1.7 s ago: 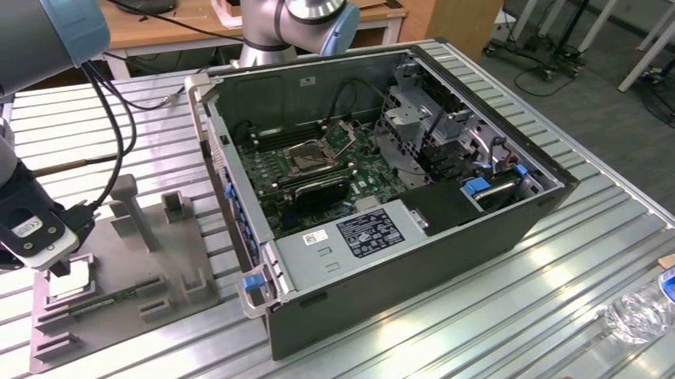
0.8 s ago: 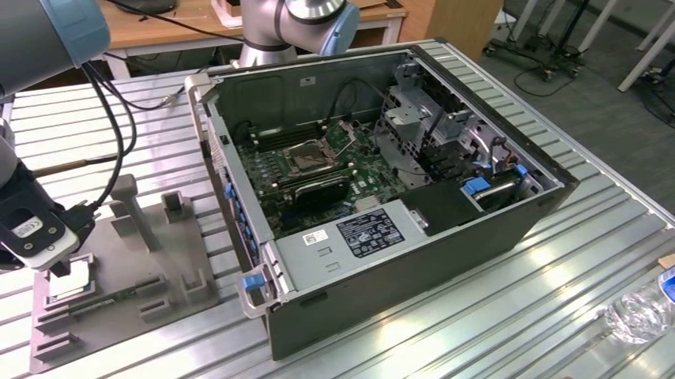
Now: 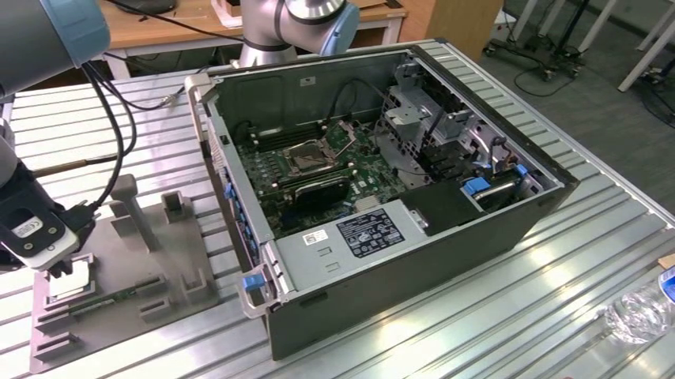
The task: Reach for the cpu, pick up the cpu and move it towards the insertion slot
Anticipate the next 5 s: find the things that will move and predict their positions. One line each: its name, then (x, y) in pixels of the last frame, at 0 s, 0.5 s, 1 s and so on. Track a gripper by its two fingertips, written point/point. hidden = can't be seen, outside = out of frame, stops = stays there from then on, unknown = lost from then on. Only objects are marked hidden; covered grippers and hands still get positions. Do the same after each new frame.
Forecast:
gripper: (82, 279)/(80, 280) (91, 276)/(70, 283) (94, 274)/(67, 284) (94, 274)/(67, 284) (99, 272)/(61, 286) stops

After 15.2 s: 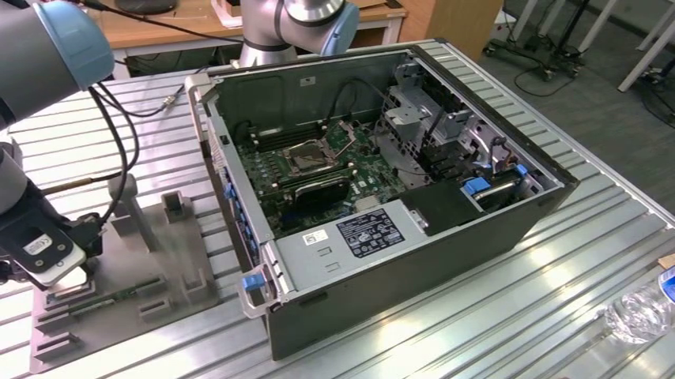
silver square CPU: (65, 275) (65, 274) (64, 273) (62, 272) (60, 270) (58, 268) (56, 266) (54, 265) (53, 263) stops
gripper: (102, 278)/(66, 291) (102, 277)/(65, 290) (101, 277)/(65, 290) (100, 276)/(64, 289) (97, 273)/(60, 286) (94, 270)/(57, 283) (94, 269)/(56, 283) (93, 269)/(56, 283) (92, 268)/(54, 281) stops

